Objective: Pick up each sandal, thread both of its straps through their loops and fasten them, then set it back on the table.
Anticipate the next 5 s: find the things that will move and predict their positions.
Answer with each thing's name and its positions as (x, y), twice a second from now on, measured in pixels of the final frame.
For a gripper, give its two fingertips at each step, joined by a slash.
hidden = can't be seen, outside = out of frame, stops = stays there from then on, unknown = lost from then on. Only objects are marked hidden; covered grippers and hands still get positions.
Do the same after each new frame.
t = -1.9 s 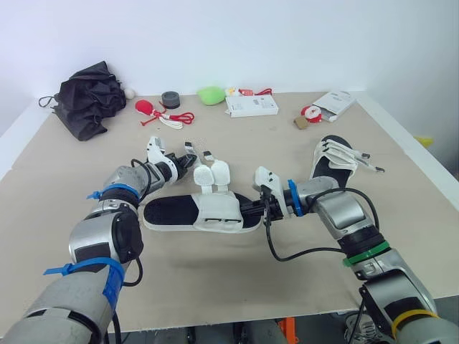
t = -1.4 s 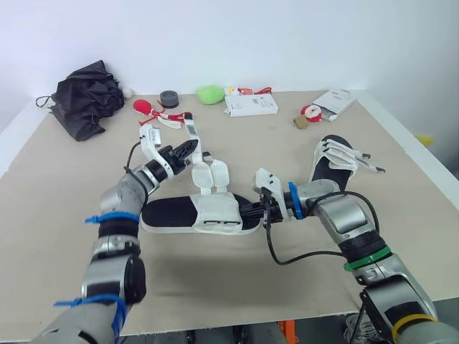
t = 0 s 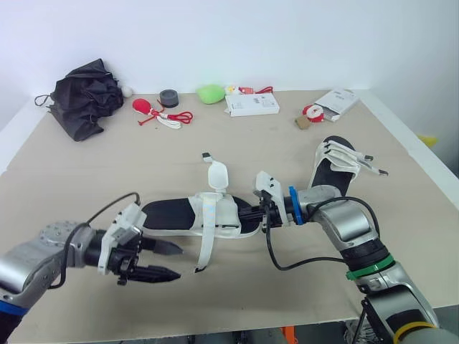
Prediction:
black and white sandal: (201, 214) (200, 214) (200, 214) (199, 214) (197, 214) (196, 214) (196, 214) (196, 214) (204, 205) stops
left gripper: (181, 276)/(183, 252) (191, 260)/(192, 245) (202, 244)/(200, 238) (211, 228)/(208, 230) (217, 212)/(213, 214) (218, 215)/(215, 216) (218, 222)/(214, 222) (212, 226)/(209, 226) (219, 215)/(210, 201) (217, 199)/(211, 197) (211, 202)/(208, 203)
right gripper: (224, 215)/(226, 219) (224, 217)/(225, 221) (223, 218)/(224, 222) (222, 219)/(223, 223) (219, 219)/(221, 223) (219, 219)/(220, 223) (219, 219)/(220, 223) (217, 219)/(219, 223) stops

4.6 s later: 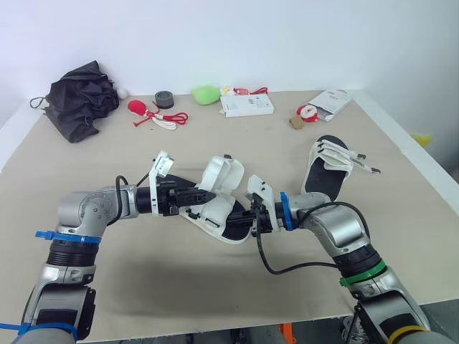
black and white sandal: (206, 203) (204, 204) (203, 205) (199, 208) (196, 210) stops
left gripper: (216, 195)/(212, 197) (210, 204)/(207, 205) (209, 211)/(207, 211) (207, 214)/(204, 215) (207, 219)/(203, 214) (197, 220)/(192, 201) (169, 254)/(167, 227) (184, 254)/(182, 229) (186, 247)/(184, 245) (186, 278)/(184, 274) (207, 219)/(204, 219)

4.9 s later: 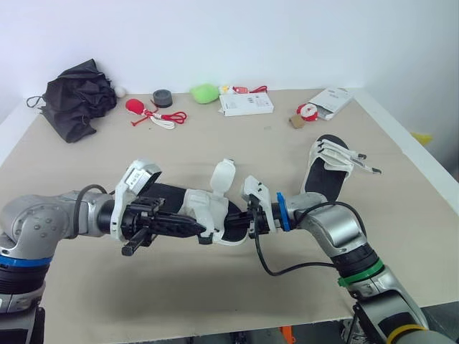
black and white sandal: (195, 212) (200, 206) (200, 206) (200, 206) (199, 206) (199, 206) (199, 207) (198, 209) (190, 221) stops
left gripper: (206, 229)/(203, 229) (214, 176)/(210, 180) (220, 186)/(216, 189) (224, 171)/(220, 177) (227, 153)/(222, 162) (204, 167)/(200, 172) (188, 185)/(185, 187) (183, 208)/(180, 208) (179, 225)/(176, 224) (182, 212)/(179, 213) (188, 192)/(184, 196)

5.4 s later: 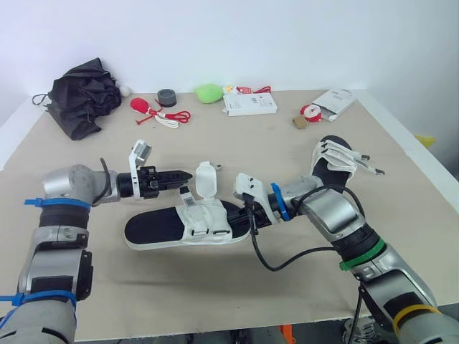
left gripper: (193, 176)/(188, 182) (217, 166)/(211, 173) (224, 155)/(221, 161) (223, 179)/(220, 185) (221, 204)/(218, 208) (216, 227)/(216, 223) (197, 259)/(204, 230) (194, 289)/(194, 264) (214, 288)/(206, 269) (222, 289)/(214, 270) (221, 282)/(216, 275)

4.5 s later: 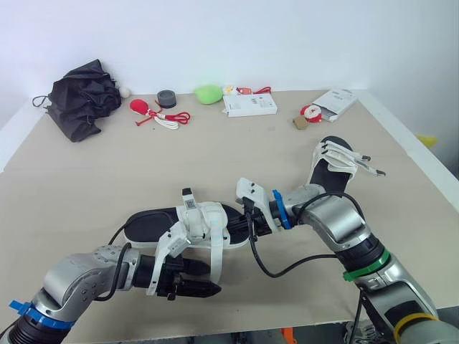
left gripper: (222, 289)/(214, 270) (221, 282)/(216, 275) (221, 237)/(217, 238) (222, 219)/(219, 220) (223, 229)/(220, 229) (222, 227)/(219, 227) (221, 225)/(218, 225) (223, 225)/(220, 226) (226, 230)/(223, 230) (232, 239)/(227, 228) (235, 230)/(229, 223)

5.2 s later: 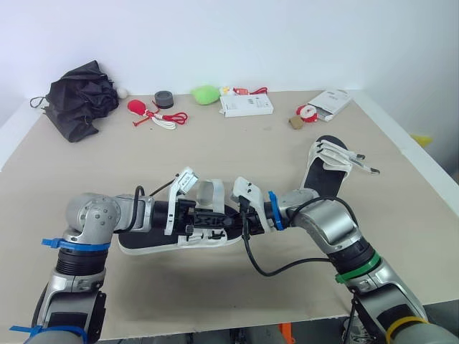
left gripper: (234, 221)/(229, 221) (225, 214)/(222, 215) (225, 224)/(222, 224) (227, 232)/(224, 231) (214, 240)/(212, 226) (202, 256)/(201, 235) (191, 278)/(190, 254) (200, 274)/(196, 252) (205, 264)/(199, 243) (211, 259)/(205, 240) (212, 261)/(207, 252)

